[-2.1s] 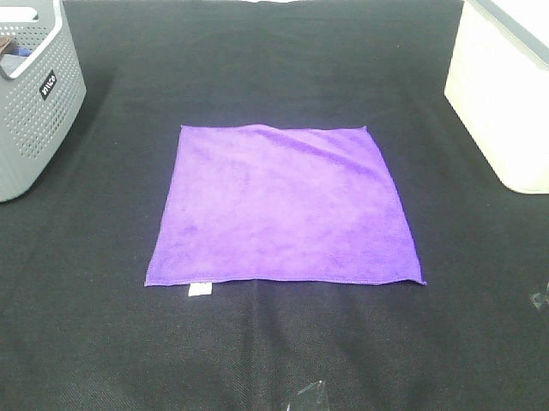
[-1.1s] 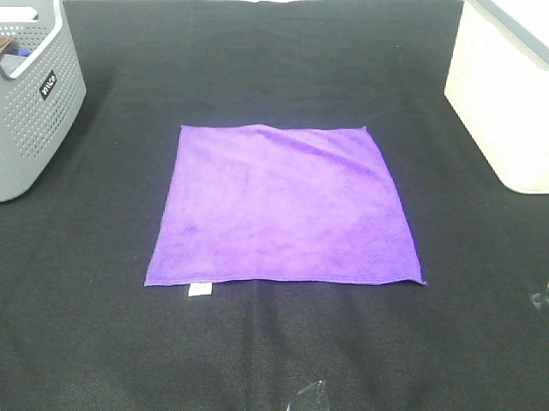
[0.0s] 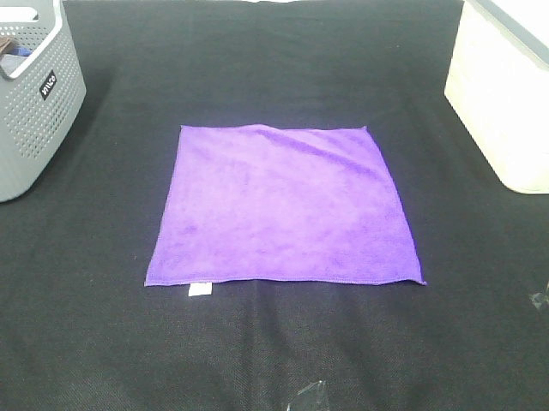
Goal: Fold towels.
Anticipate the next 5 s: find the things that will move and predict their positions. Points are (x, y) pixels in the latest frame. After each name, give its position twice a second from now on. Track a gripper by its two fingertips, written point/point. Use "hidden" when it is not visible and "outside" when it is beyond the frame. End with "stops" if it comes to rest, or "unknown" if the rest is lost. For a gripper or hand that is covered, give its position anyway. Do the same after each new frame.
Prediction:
left gripper: outside outside outside outside outside outside (121, 194)/(63, 219) (129, 203)/(75, 227) (141, 215)/(91, 238) (148, 224)/(101, 245) (148, 224)/(103, 245)
right gripper: outside outside outside outside (487, 203)/(496, 219) (447, 194)/(480, 216) (408, 186)/(463, 213) (394, 191)/(452, 222) (389, 201)/(442, 234) (385, 212)/(434, 246) (384, 224)/(432, 257)

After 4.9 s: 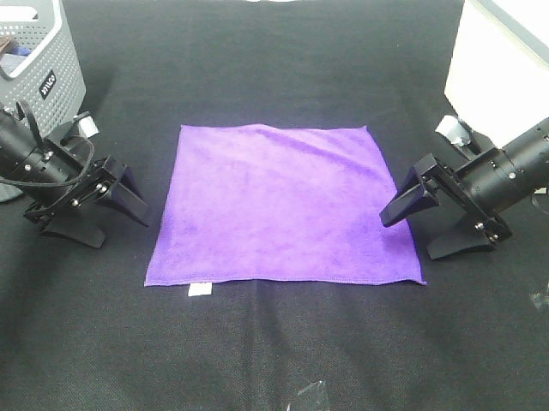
purple towel: (282, 207) (282, 207) (282, 207) (282, 207) (282, 207) (281, 206) (281, 209) (281, 216) (282, 199) (282, 179) (282, 171)
left gripper: (148, 225)/(102, 245) (151, 222)/(105, 246) (159, 220)/(114, 248) (188, 228)/(143, 251) (218, 235)/(171, 254) (221, 245)/(193, 255) (208, 246)/(196, 250) (196, 239)/(188, 241) (198, 202)/(191, 206) (201, 164)/(195, 168) (202, 147)/(186, 151)
right gripper: (383, 222)/(431, 255) (387, 229)/(436, 260) (396, 232)/(447, 259) (376, 234)/(424, 257) (356, 236)/(402, 256) (351, 245)/(377, 256) (358, 258)/(369, 262) (367, 271)/(375, 272) (362, 222)/(369, 224) (356, 169)/(362, 172) (352, 140)/(365, 145)

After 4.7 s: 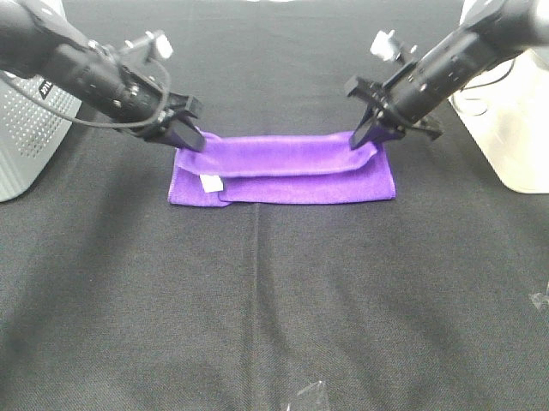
purple towel: (282, 170) (282, 172) (282, 174) (282, 175) (282, 175) (285, 175) (292, 173) (294, 167) (314, 169) (330, 170) (335, 170)
left gripper: (202, 146)/(196, 151) (201, 148)/(176, 150) (199, 149)/(157, 150) (199, 159)/(147, 161) (206, 174)/(159, 188) (231, 170)/(182, 190) (257, 167)/(213, 180) (242, 133)/(222, 143) (273, 143)/(265, 148) (358, 140)/(352, 146) (413, 126)/(407, 135)
right gripper: (353, 145)/(359, 147) (352, 136)/(371, 143) (352, 128)/(384, 140) (355, 125)/(396, 139) (362, 132)/(404, 145) (361, 133)/(403, 146) (364, 116)/(408, 130) (382, 61)/(430, 76) (394, 34)/(444, 51) (399, 27)/(449, 42) (413, 13)/(463, 27)

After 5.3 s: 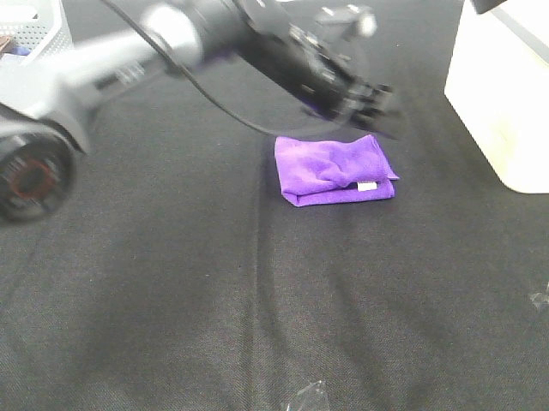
left gripper: (403, 128)/(397, 138) (247, 64)/(241, 72) outside outside outside outside outside outside outside outside outside

